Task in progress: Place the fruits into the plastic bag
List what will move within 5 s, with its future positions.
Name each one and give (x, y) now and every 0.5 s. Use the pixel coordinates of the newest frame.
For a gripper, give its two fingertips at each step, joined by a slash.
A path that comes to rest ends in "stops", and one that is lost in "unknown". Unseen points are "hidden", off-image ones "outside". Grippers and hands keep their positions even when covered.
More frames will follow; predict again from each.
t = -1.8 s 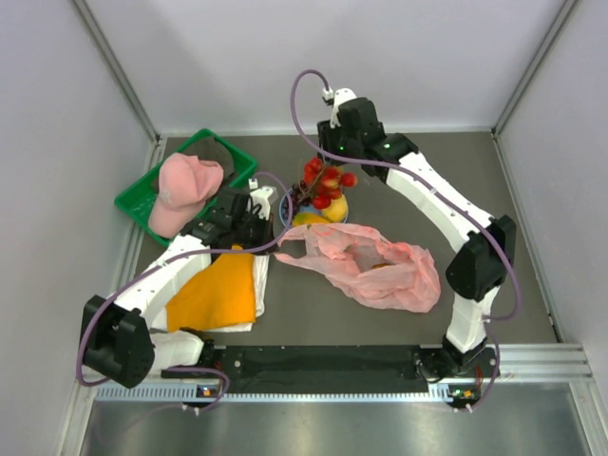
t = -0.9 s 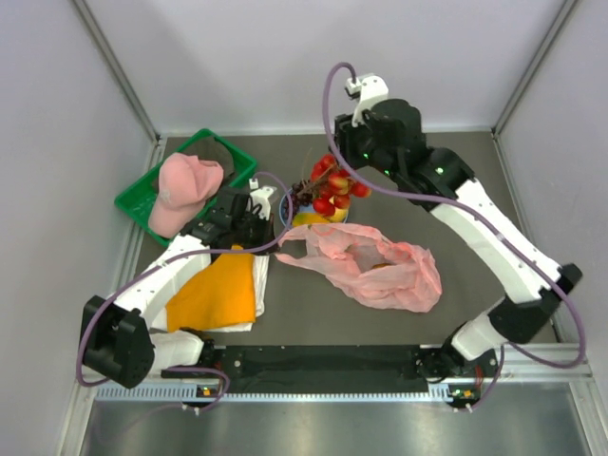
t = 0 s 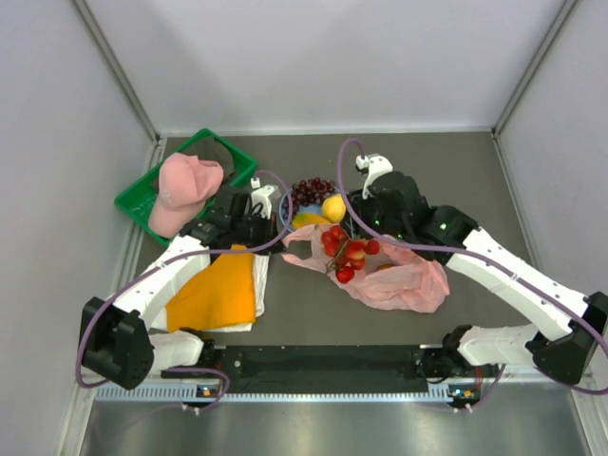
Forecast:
bunch of red fruits: (347, 253) (352, 257) (340, 268) (355, 261) (359, 268) (356, 270) (360, 272) (365, 275) (382, 265) (390, 264) (389, 262)
pink plastic bag: (377, 267) (375, 267) (367, 276) (367, 275) (370, 275) (366, 274) (366, 272) (366, 274) (379, 262) (388, 261) (392, 263)
robot's left gripper: (286, 250)/(286, 250) (289, 248)/(289, 248) (299, 241)/(299, 241) (295, 240)/(295, 240) (300, 237)/(300, 237) (342, 213)/(342, 213) (330, 190)/(330, 190) (311, 194)/(311, 194) (295, 208)/(295, 208) (307, 236)/(307, 236) (316, 244)/(316, 244)
robot's right gripper: (343, 223)/(354, 219) (355, 228)/(368, 226) (337, 259)/(349, 257) (362, 238)/(375, 239) (365, 250)/(378, 251) (358, 261)/(371, 261) (376, 273)/(388, 275) (367, 285)/(400, 289) (384, 250)/(418, 258) (385, 247)/(420, 250) (370, 249)/(399, 243)

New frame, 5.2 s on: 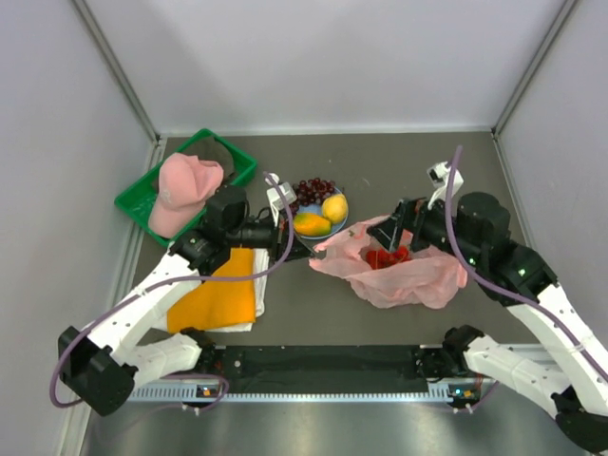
yellow lemon: (334, 208) (334, 208) (334, 209) (334, 210) (334, 210) (334, 210) (333, 210) (333, 209) (336, 205) (337, 196) (334, 184)
robot's left gripper: (316, 253)/(316, 253) (310, 263)/(310, 263) (302, 257)/(302, 257) (298, 268)/(298, 268) stops
robot's right gripper: (368, 227)/(397, 221) (345, 204)/(376, 201) (315, 195)/(348, 189) (313, 195)/(346, 187) (317, 204)/(348, 198) (317, 209)/(347, 206) (319, 214)/(347, 212) (322, 214)/(345, 213) (328, 209)/(349, 209) (328, 198)/(350, 199) (325, 187)/(346, 188)

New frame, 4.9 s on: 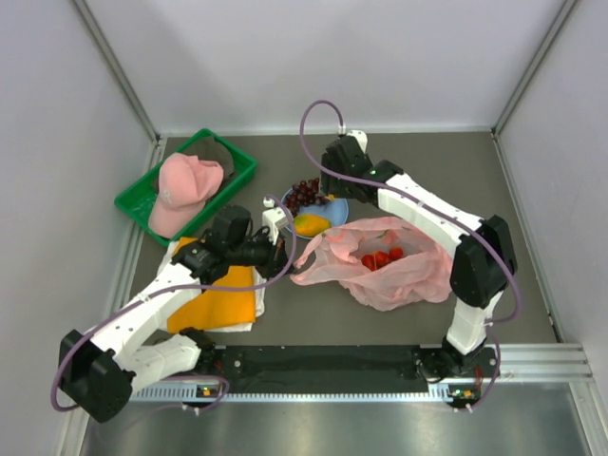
yellow lemon: (333, 186) (337, 169) (353, 180) (369, 216) (379, 249) hidden hidden (396, 257) (406, 258) stops
robot's left gripper: (297, 270)/(297, 270) (298, 271)/(298, 271) (299, 265)/(299, 265) (304, 250)/(304, 250) (301, 250)/(301, 250) (299, 251)/(299, 251) (298, 250)/(298, 250) (297, 251)/(297, 251) (300, 253)/(300, 253) (299, 255)/(299, 255) (298, 262)/(298, 262)
robot's right gripper: (325, 189)/(346, 190) (326, 172)/(348, 173) (348, 190)/(370, 190) (359, 231)/(380, 232) (374, 251)/(396, 254) (377, 265)/(403, 269) (368, 263)/(402, 268) (372, 256)/(406, 262) (367, 252)/(400, 252) (336, 241)/(363, 229) (317, 174)/(350, 168)

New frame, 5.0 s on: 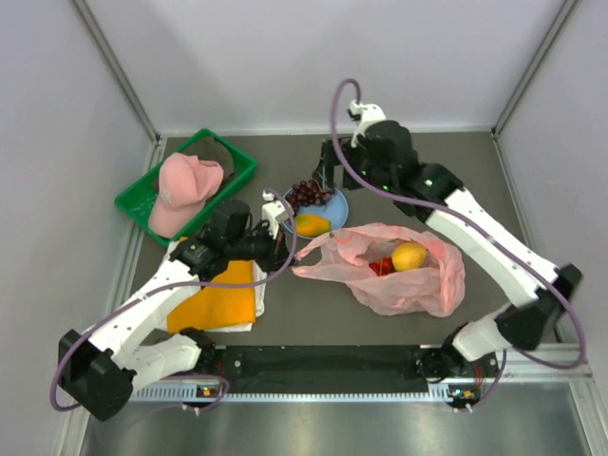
orange-green mango: (312, 225) (312, 225) (312, 225) (312, 225) (311, 225) (310, 225) (308, 225) (307, 223) (303, 207) (310, 186) (328, 165)
robot's right gripper: (315, 174)/(349, 167) (303, 189)/(331, 178) (298, 217)/(319, 199) (298, 225)/(317, 208) (300, 234)/(319, 218) (303, 235)/(319, 220) (307, 235)/(318, 225) (308, 234)/(319, 225) (306, 219)/(318, 211) (311, 197)/(324, 193) (326, 177)/(339, 172)

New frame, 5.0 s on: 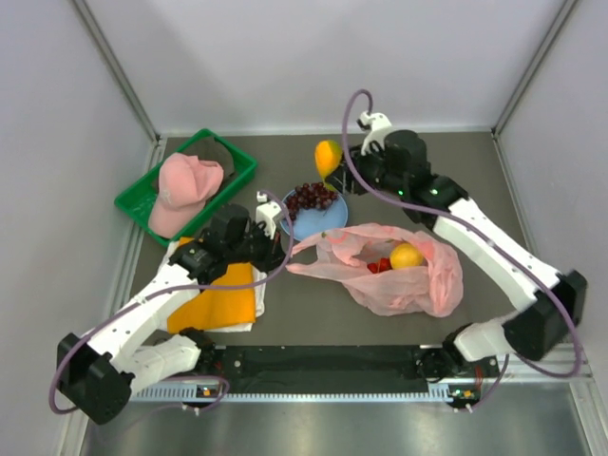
orange-green mango: (330, 163) (334, 217) (342, 248) (358, 270) stops
robot's left gripper: (289, 259)/(289, 259) (288, 255)/(288, 255) (291, 245)/(291, 245) (298, 234)/(298, 234) (298, 236)/(298, 236) (296, 245)/(296, 245) (294, 254)/(294, 254) (292, 261)/(292, 261) stops
robot's right gripper: (328, 177)/(342, 173) (336, 234)/(349, 226) (343, 262)/(357, 256) (360, 284)/(375, 280) (354, 280)/(385, 275) (352, 267)/(384, 259) (336, 248)/(366, 236) (307, 204)/(339, 189) (299, 186)/(329, 177) (298, 201)/(326, 191) (299, 205)/(326, 196)

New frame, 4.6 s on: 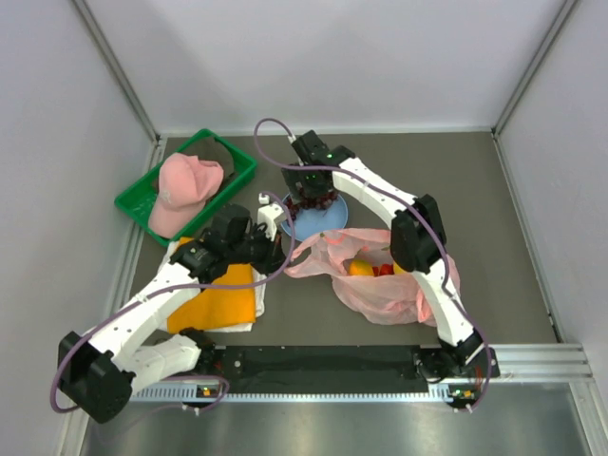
bunch of dark grapes: (310, 198) (308, 199) (307, 201) (307, 199) (310, 188) (315, 175) (330, 161) (359, 176) (371, 207) (372, 236) (372, 252)
robot's left gripper: (290, 263)/(290, 263) (290, 263)/(290, 263) (290, 263)/(290, 263) (291, 264)/(291, 264) (291, 264)/(291, 264) (291, 264)/(291, 264) (292, 266)/(292, 266) (298, 256)/(298, 256) (305, 242)/(305, 242) (306, 235)/(306, 235) (306, 229)/(306, 229)
robot's right gripper: (297, 201)/(325, 191) (301, 206)/(325, 198) (312, 204)/(316, 203) (315, 198)/(315, 198) (313, 176)/(314, 176) (314, 164)/(315, 164) (329, 143)/(330, 143) (365, 162)/(366, 162) (374, 190)/(375, 190) (378, 226)/(378, 226) (367, 252)/(367, 252)

